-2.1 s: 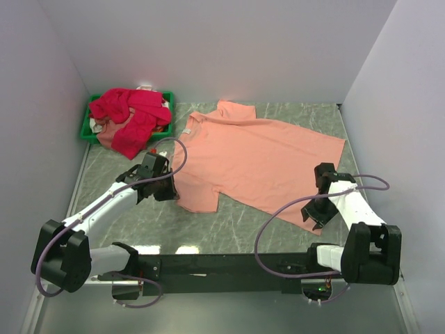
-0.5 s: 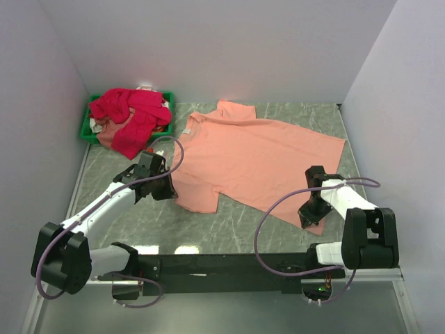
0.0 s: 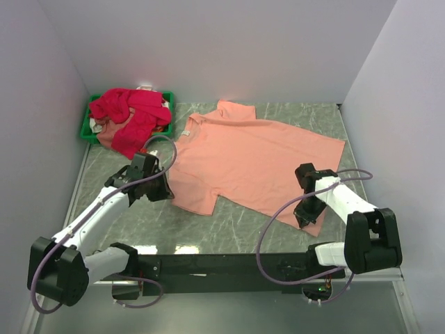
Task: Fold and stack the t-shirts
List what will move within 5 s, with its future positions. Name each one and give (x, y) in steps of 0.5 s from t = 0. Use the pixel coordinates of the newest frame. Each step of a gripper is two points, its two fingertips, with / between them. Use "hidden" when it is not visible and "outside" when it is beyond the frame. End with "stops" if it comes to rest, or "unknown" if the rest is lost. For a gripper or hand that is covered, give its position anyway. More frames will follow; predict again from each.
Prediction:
salmon pink t-shirt: (253, 164) (249, 168) (246, 172) (248, 171) (253, 169) (257, 167) stops
robot's left gripper: (173, 195)/(173, 195) (167, 200)/(167, 200) (164, 206)/(164, 206) (173, 184)/(173, 184) (182, 157)/(182, 157) (186, 137)/(186, 137) (179, 135)/(179, 135) stops
robot's right gripper: (302, 227)/(302, 227) (302, 229)/(302, 229) (300, 234)/(300, 234) (295, 232)/(295, 232) (293, 216)/(293, 216) (295, 206)/(295, 206) (288, 225)/(296, 229) (291, 233)/(301, 239) (291, 231)/(302, 238) (290, 234)/(296, 237) (290, 236)/(290, 236)

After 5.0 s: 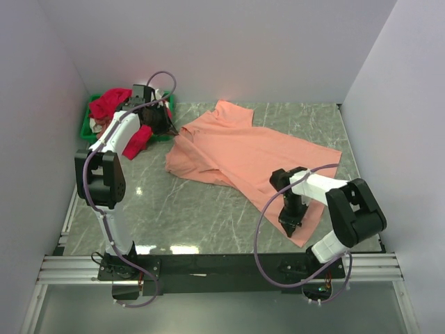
robot's left gripper: (177, 133)/(177, 133) (168, 131)/(168, 131) (170, 130)/(170, 130) (170, 130)/(170, 130) (170, 129)/(170, 129) (169, 129)/(169, 129) (169, 130)/(169, 130) (169, 129)/(169, 129) (167, 139)/(167, 139) (164, 159)/(164, 159) (159, 174)/(159, 174)
robot's right gripper: (290, 236)/(290, 236) (281, 225)/(282, 225) (285, 233)/(293, 237) (284, 235)/(292, 240) (285, 236)/(287, 237) (285, 237)/(285, 237) (284, 238)/(289, 242) (285, 238)/(285, 238) (287, 242)/(287, 242) (292, 243)/(292, 243) (292, 243)/(292, 243)

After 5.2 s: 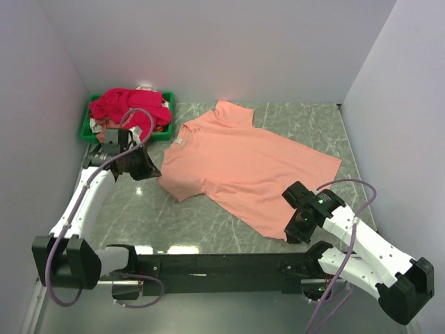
salmon pink t-shirt: (249, 170) (250, 169) (253, 165) (255, 162) stops
robot's left gripper: (160, 173)/(160, 173) (170, 149)/(170, 149) (179, 131)/(179, 131) (185, 122)/(185, 122) (188, 123)/(188, 123) (177, 123)/(191, 116) (160, 150)/(175, 144) (161, 157)/(171, 152) (163, 161)/(169, 159) (162, 161)/(167, 159) (165, 161)/(165, 161)
robot's right gripper: (289, 241)/(289, 241) (288, 226)/(288, 226) (310, 217)/(310, 217) (319, 215)/(319, 215) (319, 212)/(319, 212) (319, 192)/(328, 202) (295, 191)/(305, 200) (285, 198)/(295, 206) (284, 202)/(294, 210) stops

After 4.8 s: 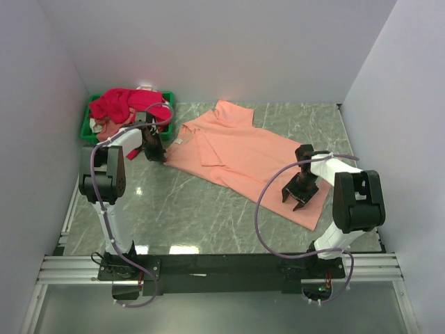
robot's left gripper: (165, 161)/(165, 161) (161, 167)/(161, 167) (153, 169)/(153, 169) (173, 159)/(181, 158) (201, 172)/(211, 172) (202, 172)/(211, 172) (205, 176)/(213, 176) (208, 173)/(213, 173) (212, 170)/(212, 170) (220, 160)/(220, 160) (227, 160)/(227, 160)
robot's right gripper: (284, 202)/(294, 210) (286, 202)/(297, 209) (296, 201)/(308, 207) (295, 192)/(306, 198) (289, 189)/(300, 196) (288, 193)/(299, 200) (288, 194)/(299, 200) (288, 197)/(300, 204) stops

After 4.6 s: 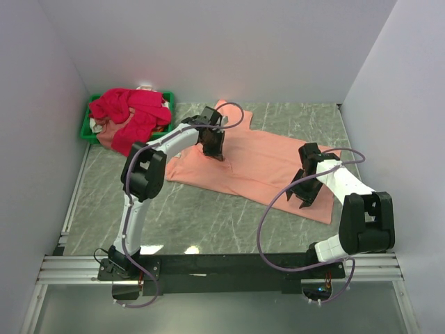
salmon pink t-shirt: (254, 164) (254, 164) (254, 164) (254, 164) (249, 162) (242, 160) (240, 159) (240, 159) (240, 160) (243, 162) (247, 165)
robot's left gripper: (223, 160)/(223, 160) (228, 159)/(228, 159) (227, 151)/(240, 152) (193, 164)/(209, 163) (181, 173)/(197, 172) (173, 177)/(190, 175) (169, 178)/(186, 175) (169, 178)/(186, 175) (168, 178)/(185, 175) (162, 183)/(179, 181) (157, 180)/(176, 178)
robot's right gripper: (289, 200)/(300, 207) (289, 200)/(300, 207) (289, 200)/(300, 207) (289, 202)/(301, 209) (289, 198)/(301, 203) (288, 185)/(300, 190) (311, 188)/(322, 195) (314, 196)/(326, 203) (315, 198)/(317, 199) (324, 201)/(324, 201) (327, 200)/(334, 203)

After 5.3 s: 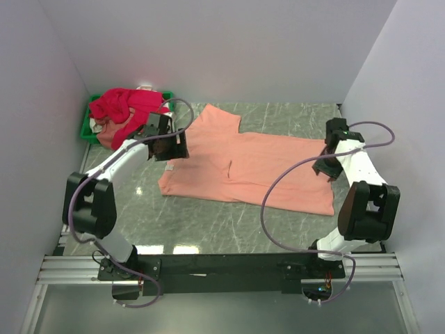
salmon pink t-shirt: (248, 166) (247, 168) (245, 175) (245, 184) (244, 195) (244, 195) (244, 195) (244, 197) (243, 204) stops
robot's left gripper: (171, 158)/(189, 156) (183, 175)/(198, 171) (179, 187)/(194, 182) (174, 207)/(190, 200) (177, 180)/(195, 174) (185, 170)/(202, 166) (181, 185)/(198, 181) (179, 188)/(195, 185) (176, 195)/(192, 191) (185, 161)/(202, 157) (192, 152)/(208, 148)
robot's right gripper: (317, 175)/(328, 181) (280, 185)/(290, 191) (280, 193)/(289, 198) (281, 208)/(291, 214) (289, 198)/(300, 205) (296, 178)/(305, 184) (293, 193)/(301, 199) (293, 194)/(302, 201) (295, 202)/(304, 208) (313, 174)/(322, 180) (325, 167)/(334, 173)

